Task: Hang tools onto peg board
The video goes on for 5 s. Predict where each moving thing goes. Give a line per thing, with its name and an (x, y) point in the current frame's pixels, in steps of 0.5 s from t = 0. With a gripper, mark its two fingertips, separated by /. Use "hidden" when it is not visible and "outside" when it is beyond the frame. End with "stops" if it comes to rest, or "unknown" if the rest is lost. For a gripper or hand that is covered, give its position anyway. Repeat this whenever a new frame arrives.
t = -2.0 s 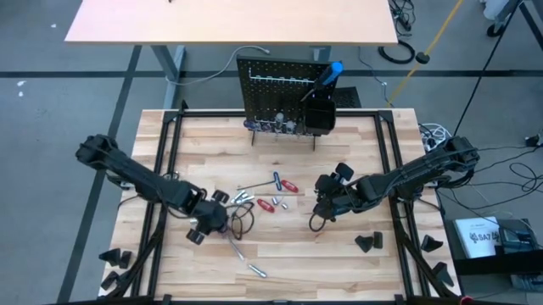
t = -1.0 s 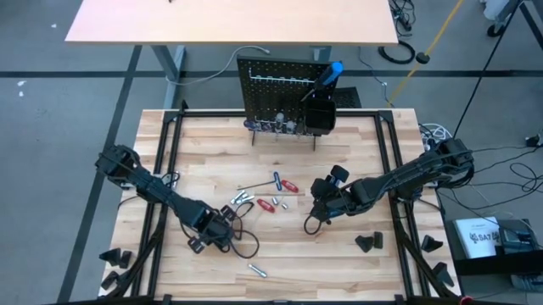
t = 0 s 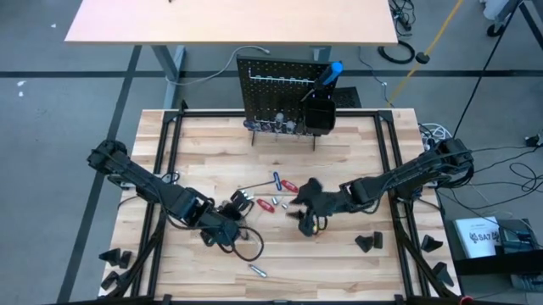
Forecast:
red and clear handled screwdriver: (240, 230) (254, 215) (268, 200) (271, 201) (276, 208) (302, 213) (303, 216) stops
long silver socket: (257, 271) (257, 271) (257, 271) (257, 271) (257, 271) (258, 277) (257, 277) (257, 276) (256, 277) (256, 275) (251, 259)
short silver socket: (284, 206) hidden hidden hidden hidden (240, 271) hidden hidden hidden hidden hidden
robot's left gripper: (244, 218)/(241, 222) (262, 206)/(258, 208) (275, 196)/(271, 198) (277, 195)/(272, 196) (282, 193)/(276, 195) (269, 225)/(268, 226) (244, 272)/(244, 272) (236, 283)/(236, 283) (241, 267)/(241, 267) (242, 253)/(242, 253) (239, 255)/(239, 255)
robot's right gripper: (286, 215)/(289, 205) (276, 219)/(278, 211) (275, 218)/(276, 210) (277, 214)/(277, 213) (277, 211)/(277, 211) (302, 211)/(302, 211) (308, 239)/(308, 239) (297, 257)/(297, 257) (272, 279)/(272, 279) (259, 280)/(259, 280) (254, 259)/(254, 259)

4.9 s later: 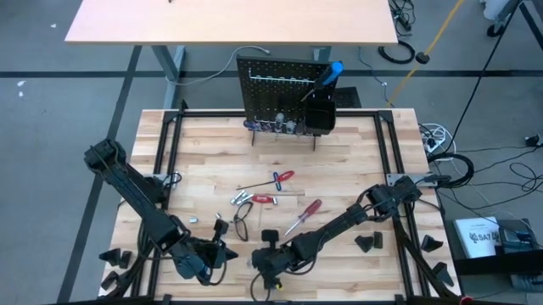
red and clear handled screwdriver: (303, 219) (303, 219) (303, 219) (302, 219) (300, 218) (303, 202) (279, 182) (267, 183) (265, 182) (269, 178) (274, 174)
long silver socket: (252, 261) (246, 251) stops
short silver socket: hidden hidden (201, 212) (197, 207) (193, 203) (193, 202) hidden hidden hidden hidden (201, 212)
robot's left gripper: (239, 256)/(239, 256) (269, 229)/(269, 231) (291, 219)/(295, 229) (294, 214)/(299, 225) (293, 218)/(294, 219) (295, 203)/(295, 204) (279, 190)/(279, 191) (267, 193)/(266, 194) (264, 194)/(263, 195) (267, 189)/(267, 190) (275, 180)/(275, 181)
robot's right gripper: (256, 260)/(256, 260) (296, 238)/(296, 238) (328, 214)/(328, 214) (329, 214)/(329, 214) (326, 206)/(326, 206) (335, 203)/(335, 203) (336, 200)/(336, 200) (291, 236)/(291, 236) (262, 206)/(262, 205) (260, 204)/(261, 192) (259, 195)/(259, 187)

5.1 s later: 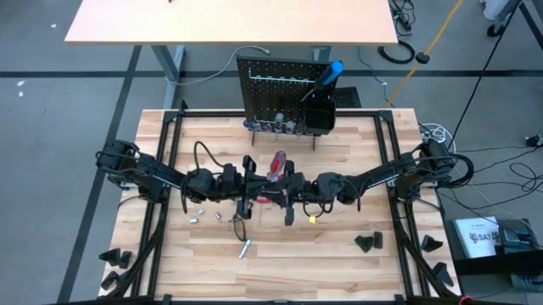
red and clear handled screwdriver: (275, 174) (273, 180) (272, 187) (271, 194) (271, 194) (271, 193) (270, 190) (271, 187) (273, 170) (273, 140) (274, 108)
short silver socket: (201, 212) (206, 218) (212, 224) (217, 230) (224, 238) (230, 246) (236, 252) stops
robot's left gripper: (275, 180)/(275, 182) (281, 188)/(281, 195) (277, 196)/(276, 204) (274, 196)/(273, 205) (274, 184)/(274, 204) (276, 183)/(274, 203) (278, 182)/(278, 195) (278, 183)/(278, 189) (274, 168)/(276, 175) (280, 134)/(283, 141) (277, 100)/(279, 107)
robot's right gripper: (259, 193)/(259, 190) (263, 201)/(263, 200) (268, 206)/(268, 205) (268, 209)/(268, 209) (268, 209)/(268, 208) (267, 207)/(267, 207) (267, 207)/(267, 206) (268, 205)/(268, 198) (289, 197)/(291, 187) (307, 195)/(310, 185) (311, 191)/(315, 181)

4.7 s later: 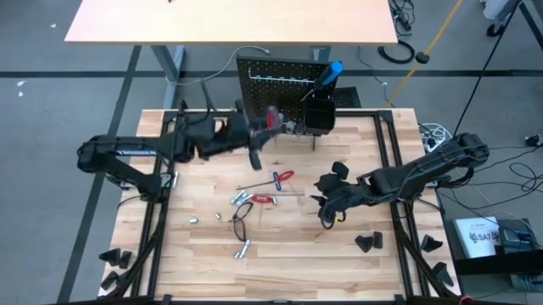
red and clear handled screwdriver: (273, 126) (274, 97) (299, 85) (306, 80) stops
robot's left gripper: (281, 120)/(283, 127) (277, 89)/(280, 95) (305, 78)/(308, 83) (312, 78)/(315, 83) (309, 71)/(312, 76) (309, 70)/(313, 75) (311, 71)/(315, 76) (309, 69)/(313, 73) (307, 68)/(311, 73) (304, 65)/(314, 75) (299, 67)/(309, 78)

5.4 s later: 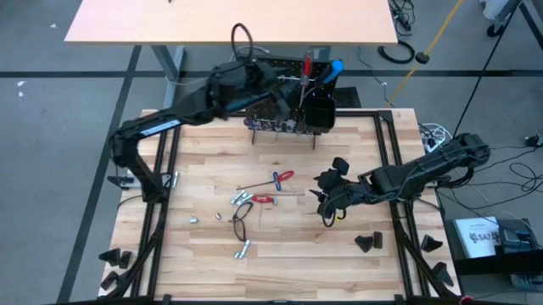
robot's left gripper: (290, 69)/(299, 82) (263, 150)/(266, 165) (251, 173)/(255, 184) (264, 173)/(266, 184) (268, 178)/(269, 186) (266, 184)/(266, 185) (268, 181)/(268, 181) (255, 182)/(255, 187) (256, 182)/(256, 188) (252, 186)/(252, 189) (256, 186)/(256, 186)
robot's right gripper: (309, 189)/(313, 179) (297, 195)/(300, 185) (287, 192)/(291, 183) (290, 191)/(295, 182) (293, 190)/(298, 181) stops

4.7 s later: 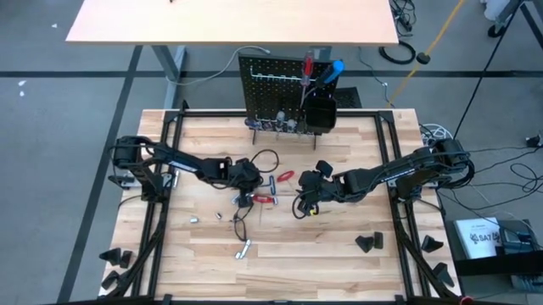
blue T-handle hex key: (261, 186) (267, 180) (272, 185) (277, 186) (278, 178) (280, 173) (280, 175) (280, 178) (279, 181) (279, 181) (279, 176)
robot's left gripper: (252, 189)/(252, 189) (262, 181)/(262, 181) (270, 186)/(270, 186) (276, 188)/(276, 188) (277, 181)/(277, 181) (277, 176)/(277, 176) (277, 173)/(277, 173) (281, 178)/(280, 185) (281, 181)/(280, 190) (281, 183)/(280, 189) (281, 185)/(281, 185)
robot's right gripper: (296, 189)/(300, 180) (296, 190)/(301, 181) (279, 200)/(281, 189) (274, 199)/(277, 188) (273, 189)/(276, 178) (271, 179)/(273, 171) (271, 174)/(271, 173) (273, 185)/(273, 185) (275, 190)/(275, 190) stops

